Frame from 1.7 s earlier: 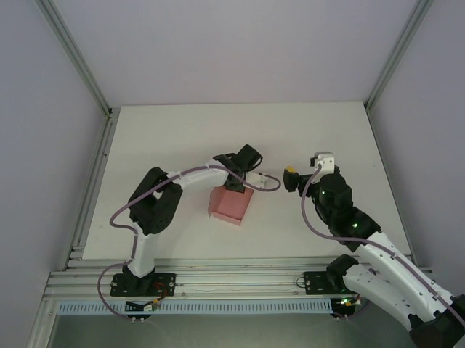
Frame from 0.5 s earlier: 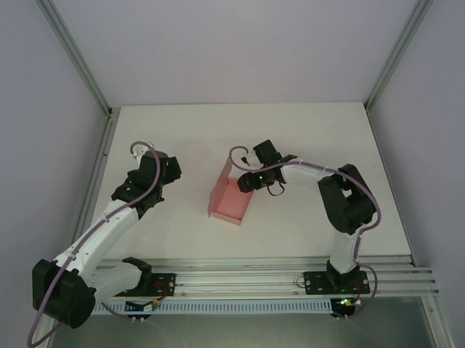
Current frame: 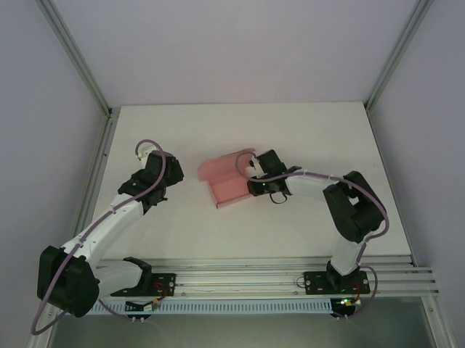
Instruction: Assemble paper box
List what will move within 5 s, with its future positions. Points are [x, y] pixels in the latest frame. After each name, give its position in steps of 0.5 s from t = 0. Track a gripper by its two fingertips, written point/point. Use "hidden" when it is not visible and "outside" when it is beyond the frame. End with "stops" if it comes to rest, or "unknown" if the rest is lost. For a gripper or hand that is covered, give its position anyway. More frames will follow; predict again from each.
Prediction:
pink paper box: [230, 179] [237, 186] [238, 187] [238, 187] [239, 186] [239, 178] [239, 167] [237, 163] [234, 167] [231, 174] [227, 181]
robot's left gripper: [144, 172]/[171, 164] [149, 170]/[177, 164] [180, 168]/[203, 176] [201, 156]/[213, 168] [210, 166]/[215, 173] [216, 164]/[216, 164] [223, 145]/[223, 145] [220, 146]/[220, 146] [217, 153]/[217, 153] [216, 169]/[216, 169] [202, 179]/[223, 184]
robot's right gripper: [250, 186]/[254, 185] [258, 196]/[262, 196] [260, 183]/[279, 183] [264, 171]/[280, 160] [261, 170]/[265, 166] [263, 167]/[263, 166] [262, 152]/[262, 152] [255, 154]/[256, 155] [253, 161]/[253, 161] [251, 176]/[253, 175] [246, 182]/[248, 182]

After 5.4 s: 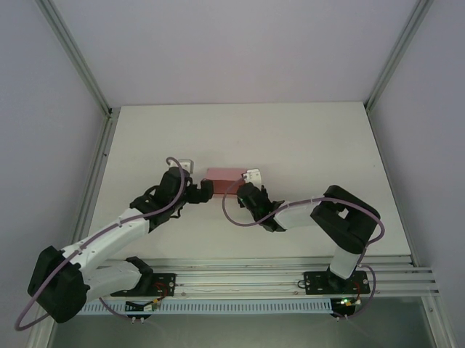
pink paper box: [227, 181] [231, 179] [231, 179] [231, 184] [232, 194] [232, 194] [232, 193] [233, 195] [231, 196] [225, 201] [224, 201]
robot's left gripper: [182, 179]/[208, 181] [179, 156]/[206, 153] [193, 148]/[218, 148] [200, 165]/[222, 167] [198, 179]/[219, 181] [198, 176]/[220, 176] [192, 187]/[213, 182] [200, 196]/[212, 193] [206, 195]/[210, 194] [201, 198]/[203, 197] [201, 198]/[201, 198]
robot's right gripper: [245, 185]/[249, 184] [238, 187]/[258, 182] [235, 185]/[260, 175] [246, 156]/[271, 152] [245, 184]/[268, 183] [244, 185]/[267, 186] [241, 176]/[265, 176] [249, 175]/[271, 176] [241, 180]/[259, 183] [234, 184]/[249, 188] [232, 184]/[243, 190]

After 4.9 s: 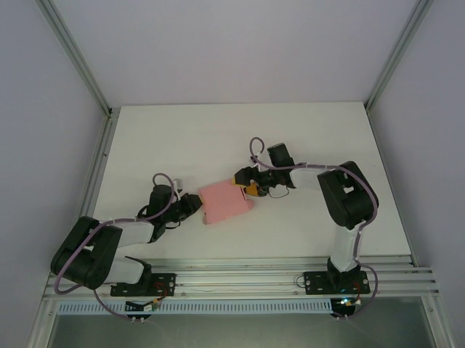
pink paper box: [225, 201] [222, 203] [220, 202] [220, 200] [239, 183] [240, 184] [240, 185] [240, 189] [240, 196] stops
robot's left gripper: [201, 198]/[202, 197] [198, 200]/[199, 200] [196, 202]/[197, 201] [189, 182]/[208, 181] [227, 177]/[238, 203] [224, 172]/[232, 196] [227, 178]/[231, 191] [225, 184]/[227, 195] [231, 188]/[231, 198] stops
robot's right gripper: [232, 183]/[242, 190] [233, 188]/[245, 193] [224, 187]/[229, 192] [228, 186]/[234, 190] [247, 171]/[252, 179] [253, 175]/[257, 185] [253, 168]/[259, 186] [295, 138]/[312, 152] [264, 167]/[279, 163] [263, 187]/[271, 183] [263, 183]/[263, 183]

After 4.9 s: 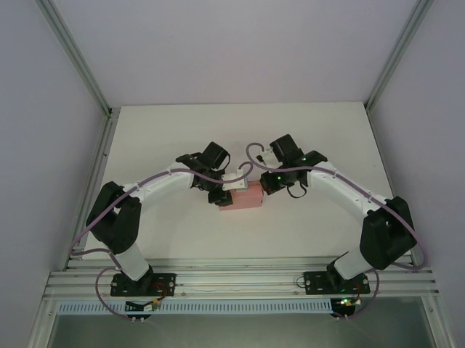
robot's left gripper: [232, 188]/[232, 198] [231, 188]/[232, 198] [231, 188]/[232, 198] [231, 182]/[234, 198] [222, 157]/[237, 181] [209, 175]/[217, 181] [207, 175]/[219, 183] [205, 182]/[218, 190] [210, 183]/[218, 187] [216, 184]/[217, 184] [215, 184]/[215, 184]

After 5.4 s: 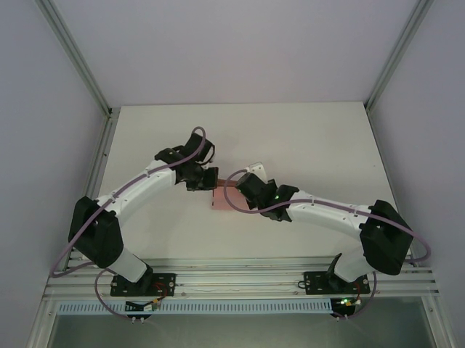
pink paper box: [234, 195] [236, 196] [238, 200] [239, 203] [236, 204] [237, 205] [238, 205] stops
robot's left gripper: [213, 182]/[213, 182] [216, 182]/[216, 182] [216, 185]/[217, 186] [210, 196]/[227, 199] [196, 190]/[219, 180] [203, 201]/[218, 187] [214, 195]/[220, 187] [216, 194]/[223, 188] [216, 193]/[224, 189] [218, 195]/[225, 191] [217, 197]/[222, 195]
robot's right gripper: [259, 186]/[259, 186] [259, 185]/[259, 185] [260, 187]/[261, 187] [261, 189]/[261, 189] [259, 191]/[260, 191] [259, 192]/[259, 191] [259, 192]/[260, 192] [254, 196]/[270, 194] [261, 185]/[280, 189] [262, 194]/[273, 197] [262, 197]/[268, 199]

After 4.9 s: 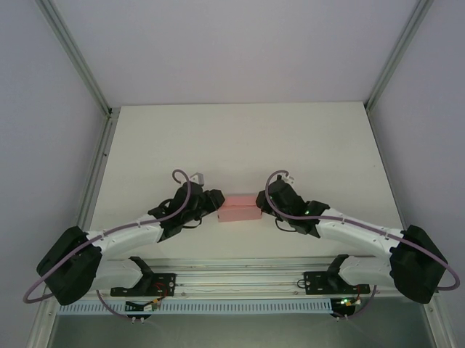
pink paper box: [240, 207] [242, 206] [245, 205] [245, 208] [245, 211] [245, 213] [245, 213] [243, 184] [242, 177] [243, 187] [243, 187]
robot's left gripper: [217, 196]/[222, 194] [217, 201]/[224, 200] [224, 195]/[228, 195] [219, 196]/[232, 196] [206, 193]/[229, 195] [155, 182]/[181, 173] [147, 193]/[173, 183] [144, 193]/[170, 183] [139, 194]/[165, 183] [135, 190]/[161, 179] [126, 186]/[150, 176]
robot's right gripper: [262, 197]/[269, 199] [263, 197]/[267, 199] [267, 195]/[271, 196] [267, 195]/[272, 196] [265, 196]/[277, 198] [237, 211]/[248, 186] [242, 219]/[239, 195] [242, 184]/[242, 174] [242, 187]/[241, 172] [239, 193]/[247, 166] [301, 167]/[327, 163]

